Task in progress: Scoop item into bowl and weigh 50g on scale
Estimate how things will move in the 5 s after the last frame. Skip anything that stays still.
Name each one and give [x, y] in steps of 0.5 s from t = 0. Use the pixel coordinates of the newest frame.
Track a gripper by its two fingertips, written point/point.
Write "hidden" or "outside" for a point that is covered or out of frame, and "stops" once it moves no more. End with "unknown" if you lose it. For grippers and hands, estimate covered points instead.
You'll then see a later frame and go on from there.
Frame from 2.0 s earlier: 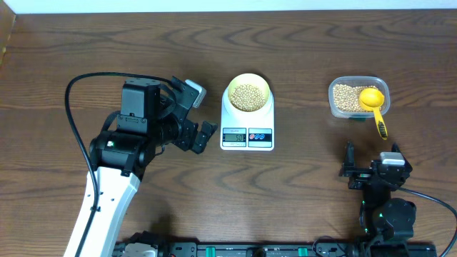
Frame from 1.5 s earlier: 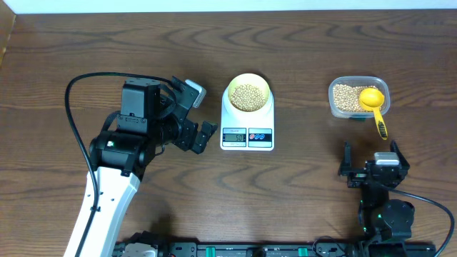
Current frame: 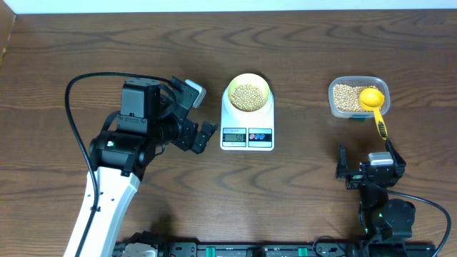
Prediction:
robot's left gripper: [185, 105]/[216, 126] [185, 105]/[216, 126] [185, 105]/[216, 126] [185, 105]/[216, 126] [185, 105]/[216, 126] [185, 106]/[216, 127] [185, 106]/[216, 127] [159, 89]/[195, 107] [126, 84]/[170, 94] [89, 117]/[137, 112] [86, 140]/[134, 133]

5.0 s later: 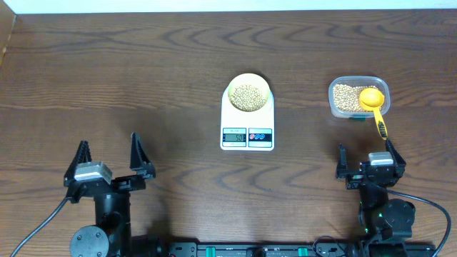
robot's left gripper: [86, 140]/[134, 133] [88, 139]/[136, 133] [97, 137]/[141, 132] [109, 137]/[150, 133] [125, 146]/[162, 142] [121, 148]/[157, 142] [119, 149]/[156, 142] [121, 147]/[159, 143] stops

